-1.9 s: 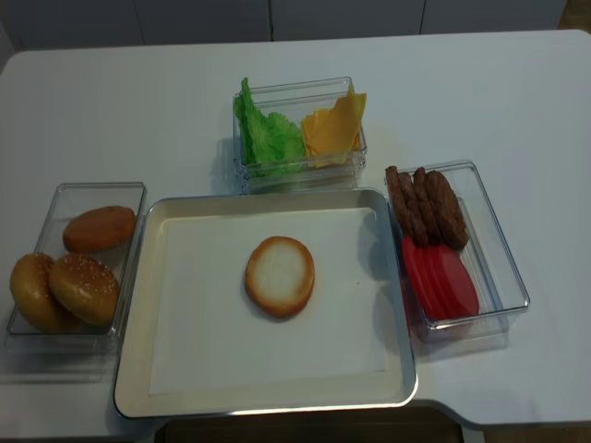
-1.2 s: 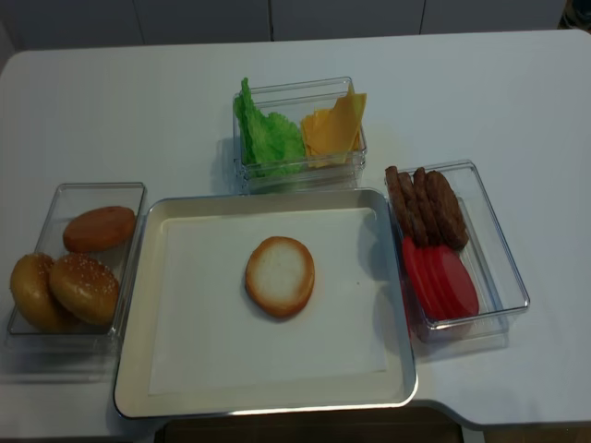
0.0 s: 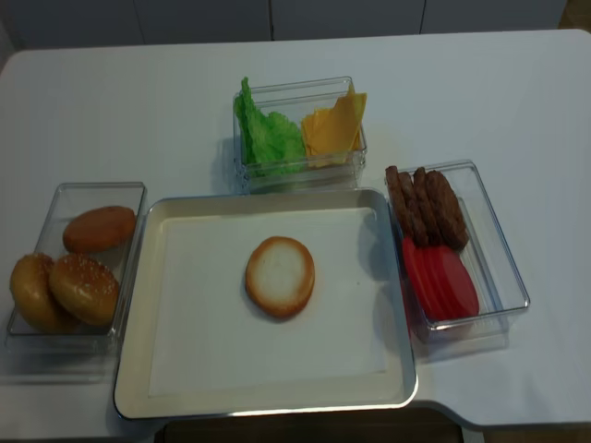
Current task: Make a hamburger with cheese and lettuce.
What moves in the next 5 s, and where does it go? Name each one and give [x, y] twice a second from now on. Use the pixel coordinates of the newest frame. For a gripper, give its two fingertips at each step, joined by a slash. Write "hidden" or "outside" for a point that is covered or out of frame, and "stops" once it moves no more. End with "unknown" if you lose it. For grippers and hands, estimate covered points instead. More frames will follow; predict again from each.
black robot gripper: outside outside outside [533, 148]/[585, 151] [411, 123]/[468, 117] [367, 90]/[419, 85] [343, 93]/[385, 95] [287, 90]/[322, 91] [254, 92]/[286, 93] [246, 100]/[276, 100] [242, 108]/[272, 106]

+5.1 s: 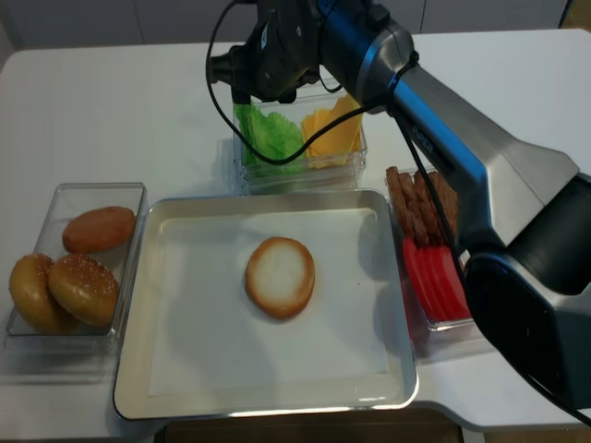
green lettuce leaf: [258, 126] [258, 126] [258, 126] [257, 125] [259, 122] [276, 111] [295, 90] [291, 66] [279, 93] [320, 187] [322, 210]
black robot gripper: [242, 109]/[272, 107] [245, 111]/[274, 109] [246, 111]/[275, 109] [251, 110]/[269, 108] [259, 103]/[263, 102] [267, 84]/[272, 83] [286, 62]/[290, 61] [286, 35]/[290, 34] [274, 59]/[280, 57] [309, 154]/[314, 154] [311, 183]/[317, 183]

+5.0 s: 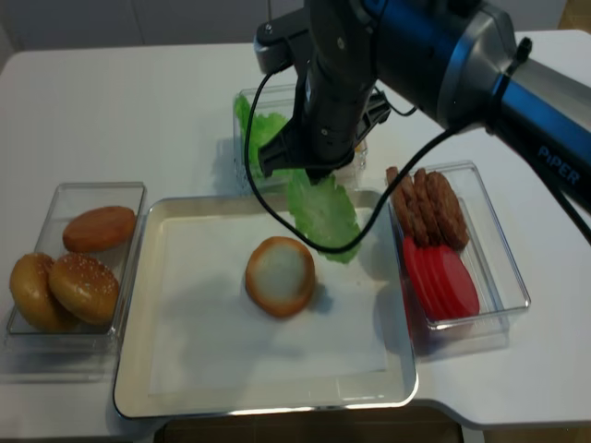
green lettuce leaf: [322, 210] [312, 211] [306, 213] [301, 216] [299, 223] [295, 227] [292, 229] [291, 231] [290, 233] [291, 236] [291, 240]
black robot gripper: [311, 183]/[317, 183] [301, 182]/[306, 182] [294, 188]/[299, 188] [287, 194]/[293, 194] [284, 204]/[290, 204] [279, 212]/[284, 212] [275, 214]/[281, 214] [274, 215]/[279, 215] stops

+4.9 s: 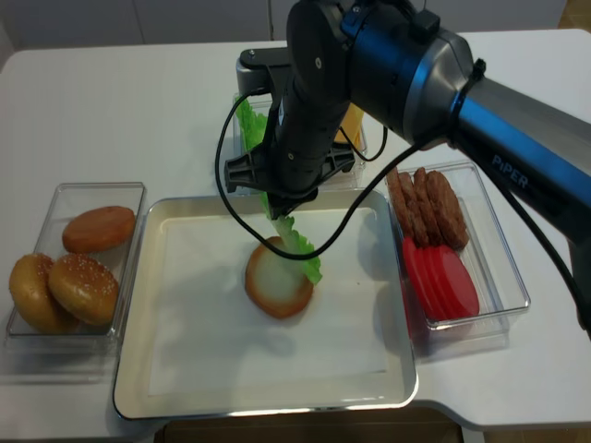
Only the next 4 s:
green lettuce leaf: [291, 238] [292, 247] [274, 275] stops
black robot gripper: [273, 219]/[280, 218] [272, 224]/[283, 221] [274, 239]/[295, 234] [308, 232]/[334, 233] [341, 225]/[372, 232] [368, 220]/[403, 231] outside outside outside

